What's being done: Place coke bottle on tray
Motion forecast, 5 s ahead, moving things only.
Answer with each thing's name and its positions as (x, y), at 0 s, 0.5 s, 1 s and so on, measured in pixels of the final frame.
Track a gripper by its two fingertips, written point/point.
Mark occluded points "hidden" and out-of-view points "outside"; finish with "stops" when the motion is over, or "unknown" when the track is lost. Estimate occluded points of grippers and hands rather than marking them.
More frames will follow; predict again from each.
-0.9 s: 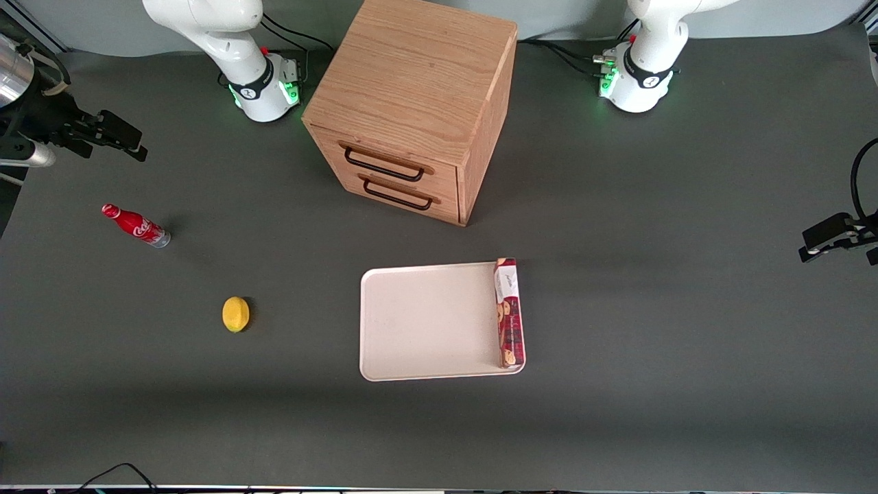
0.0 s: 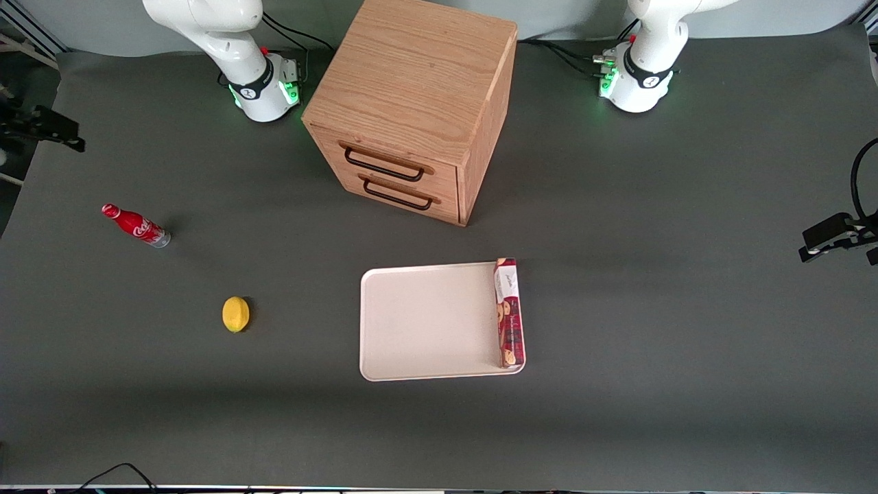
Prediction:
red coke bottle: (140, 228) (140, 228) (140, 228) (140, 228) (148, 230) (155, 233) (172, 238) (248, 262) (325, 287) (380, 304) (380, 304)
left gripper: (82, 151)/(85, 141) (105, 201)/(109, 193) (123, 217)/(131, 207) (121, 218)/(128, 210) (125, 218)/(132, 209) (128, 218)/(137, 208) (143, 223)/(153, 211) (227, 255)/(235, 241) (312, 287)/(318, 272) (353, 292)/(358, 276) (277, 223)/(283, 210)

